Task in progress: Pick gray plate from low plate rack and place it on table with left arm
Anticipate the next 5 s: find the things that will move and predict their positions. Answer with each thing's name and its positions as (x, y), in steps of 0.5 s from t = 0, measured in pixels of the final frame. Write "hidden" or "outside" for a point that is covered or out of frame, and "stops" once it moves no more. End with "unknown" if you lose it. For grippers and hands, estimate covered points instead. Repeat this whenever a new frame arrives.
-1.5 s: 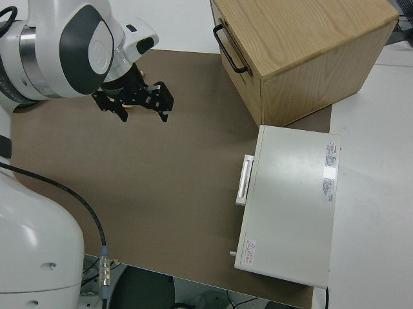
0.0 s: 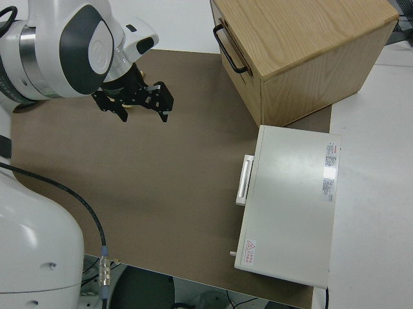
gray plate: hidden hidden hidden hidden hidden (5, 148) (9, 151) (17, 156) (25, 162) (28, 164) (28, 164)

